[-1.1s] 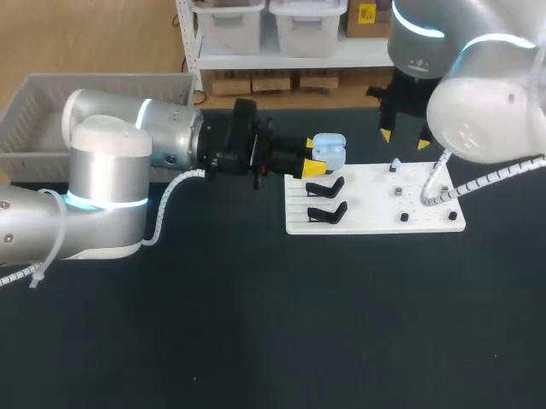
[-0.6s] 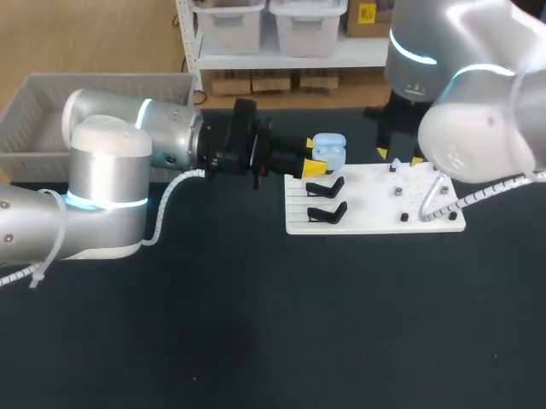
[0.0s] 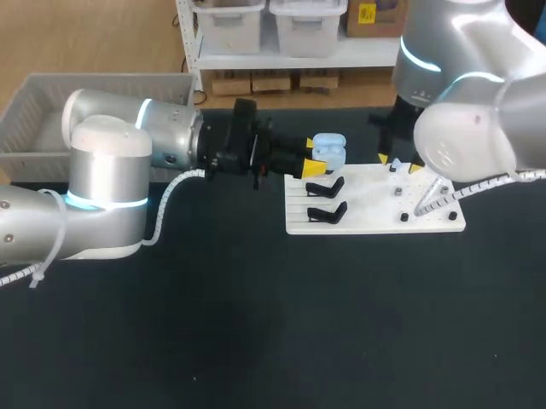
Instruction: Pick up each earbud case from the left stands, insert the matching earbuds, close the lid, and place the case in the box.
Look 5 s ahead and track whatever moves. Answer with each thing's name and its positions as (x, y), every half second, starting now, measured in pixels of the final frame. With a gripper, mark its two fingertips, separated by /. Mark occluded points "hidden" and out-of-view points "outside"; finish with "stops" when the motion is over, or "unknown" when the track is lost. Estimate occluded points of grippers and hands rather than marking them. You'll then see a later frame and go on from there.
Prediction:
light blue earbud: (396, 164) (396, 164) (396, 164) (393, 164) (398, 145) (403, 121) (384, 113) (370, 118) (354, 124) (336, 138) (326, 143)
robot's right gripper: (389, 164)/(411, 170) (388, 163)/(407, 169) (389, 166)/(404, 171) (390, 166)/(399, 168) (395, 146)/(404, 149) (398, 123)/(409, 125) (372, 120)/(383, 121) (368, 120)/(380, 121) (348, 128)/(359, 127) (328, 141)/(338, 139) (321, 145)/(330, 143)

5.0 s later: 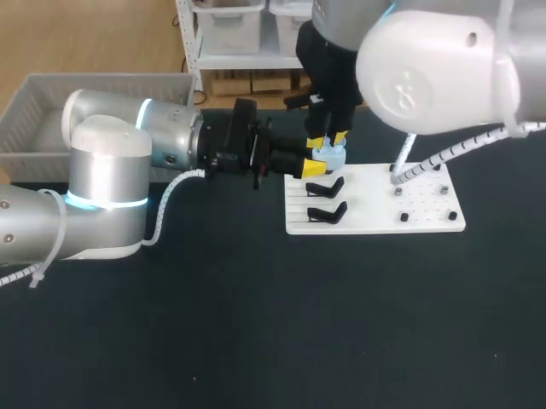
light blue earbud case: (329, 153) (329, 153) (329, 153) (329, 153) (329, 153) (329, 153) (329, 153) (329, 153) (329, 154) (324, 146) (276, 107)
robot's left gripper: (327, 154)/(325, 165) (327, 154)/(325, 165) (327, 154)/(325, 165) (327, 154)/(325, 165) (327, 154)/(326, 165) (327, 154)/(326, 165) (327, 154)/(325, 165) (327, 154)/(325, 165) (327, 154)/(325, 165) (327, 154)/(325, 165) (290, 106)/(289, 118)
robot's right gripper: (321, 145)/(330, 143) (319, 148)/(329, 146) (320, 148)/(330, 146) (320, 147)/(330, 144) (319, 147)/(328, 144) (314, 149)/(330, 144) (316, 117)/(370, 108) (331, 120)/(387, 117) (333, 137)/(388, 131) (335, 116)/(392, 113) (358, 98)/(419, 96)

